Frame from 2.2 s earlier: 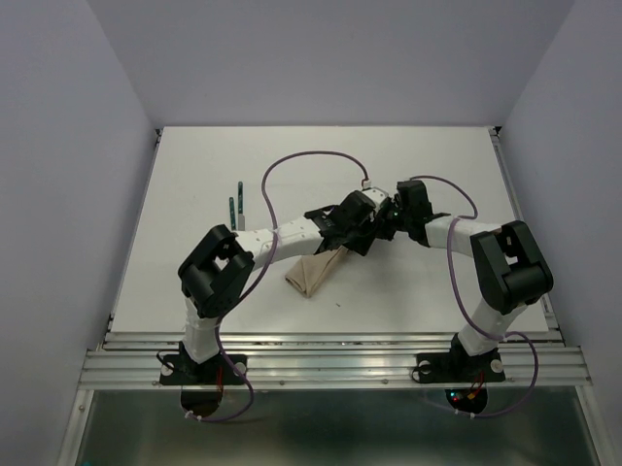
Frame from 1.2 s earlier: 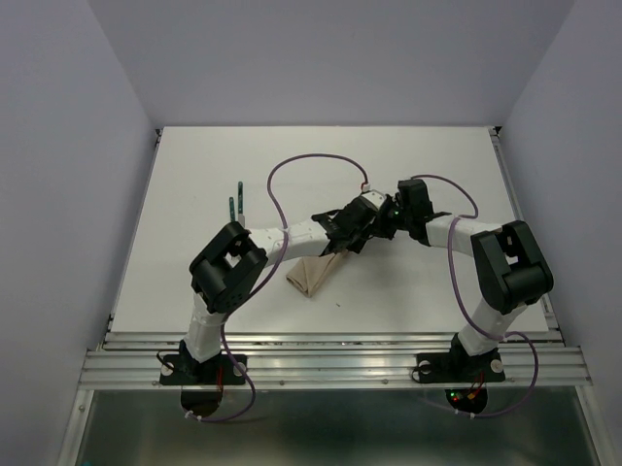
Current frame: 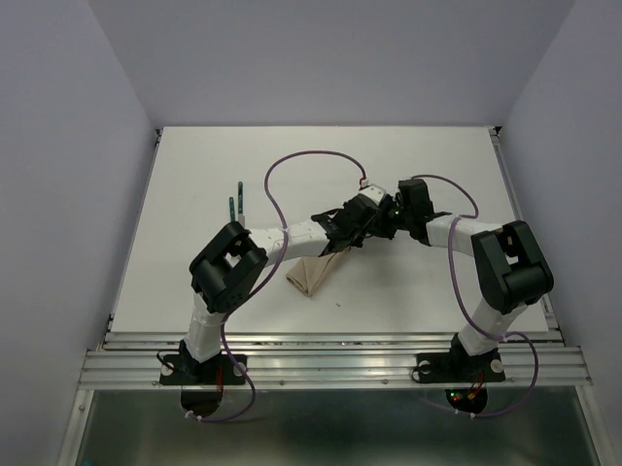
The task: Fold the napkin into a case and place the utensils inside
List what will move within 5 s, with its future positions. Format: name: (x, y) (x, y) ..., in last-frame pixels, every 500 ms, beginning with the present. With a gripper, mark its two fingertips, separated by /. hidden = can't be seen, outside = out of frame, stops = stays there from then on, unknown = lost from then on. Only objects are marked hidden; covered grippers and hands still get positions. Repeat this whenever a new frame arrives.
robot's left gripper: (352, 229)/(359, 233) (355, 231)/(355, 231) (344, 230)/(344, 230) (336, 219)/(336, 219) (337, 219)/(337, 219) (337, 218)/(337, 218) (336, 219)/(336, 219) (337, 220)/(337, 220) (338, 228)/(338, 228) (338, 235)/(338, 235) (340, 234)/(340, 234)
robot's right gripper: (356, 227)/(356, 227) (354, 224)/(361, 230) (360, 219)/(373, 228) (353, 233)/(365, 234) (341, 233)/(351, 232) (341, 236)/(345, 235) (341, 235)/(347, 234) (345, 233)/(345, 233) stops

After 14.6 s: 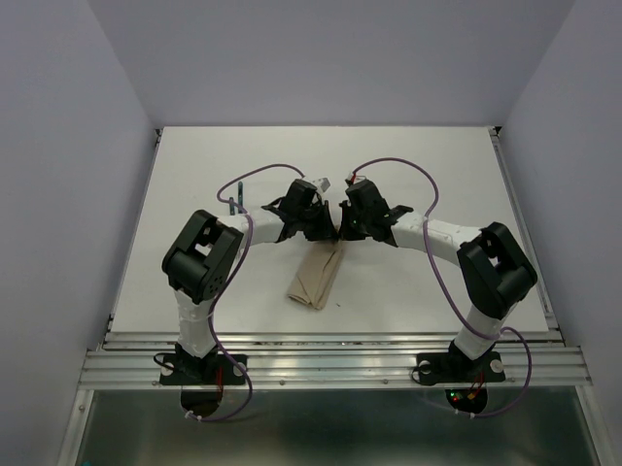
robot's right gripper: (339, 234)/(339, 234) (339, 235)/(339, 235) (339, 234)/(339, 234) (339, 235)/(339, 235) (339, 234)/(339, 234) (339, 236)/(339, 236) (339, 236)/(339, 236) (339, 236)/(339, 236) (338, 235)/(338, 235) (338, 235)/(339, 235) (339, 223)/(349, 222)

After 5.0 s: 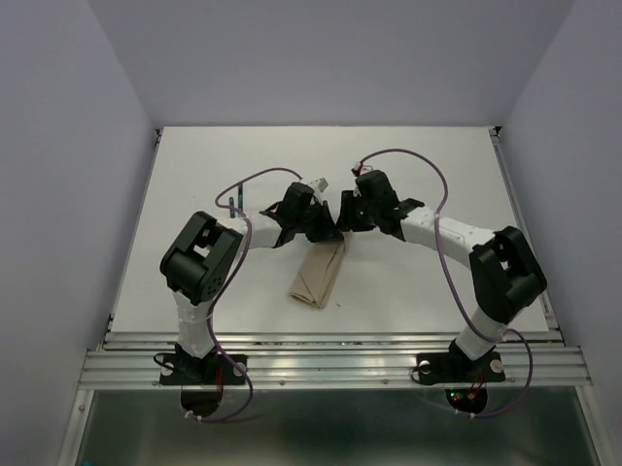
robot's left gripper: (342, 237)/(342, 237) (339, 235)/(339, 235) (338, 240)/(338, 240) (341, 239)/(341, 239) (344, 238)/(344, 238) (336, 236)/(336, 236) (325, 247)/(325, 247) (330, 250)/(330, 250) (340, 255)/(340, 255) stops
robot's right gripper: (339, 223)/(349, 222) (354, 217)/(354, 217) (349, 231)/(349, 231) (344, 232)/(344, 232) (340, 231)/(340, 231) (340, 229)/(340, 229) (344, 232)/(344, 232) (343, 235)/(343, 235) (342, 243)/(342, 243) (349, 227)/(349, 227) (357, 238)/(357, 238)

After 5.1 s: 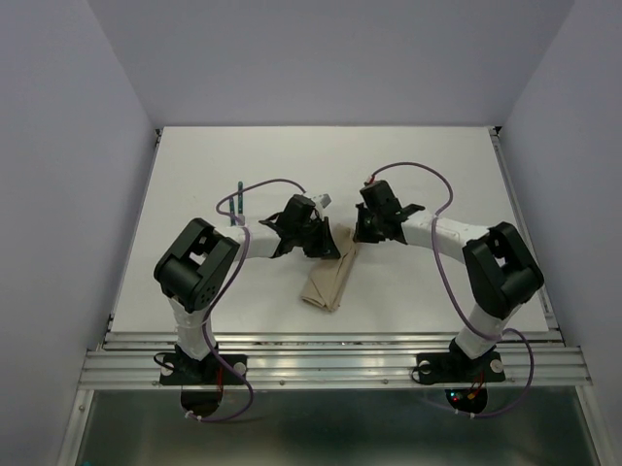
robot's left gripper: (340, 255)/(340, 255) (346, 254)/(346, 254) (344, 239)/(344, 239) (338, 255)/(347, 255) (338, 256)/(357, 258) (347, 259)/(367, 263) (347, 266)/(366, 270) (347, 263)/(365, 267) (343, 263)/(363, 266) (343, 269)/(357, 271) (350, 268)/(350, 268)
robot's right gripper: (356, 237)/(356, 237) (349, 238)/(349, 238) (353, 236)/(353, 236) (368, 244)/(378, 246) (364, 258)/(383, 262) (385, 245)/(405, 254) stops

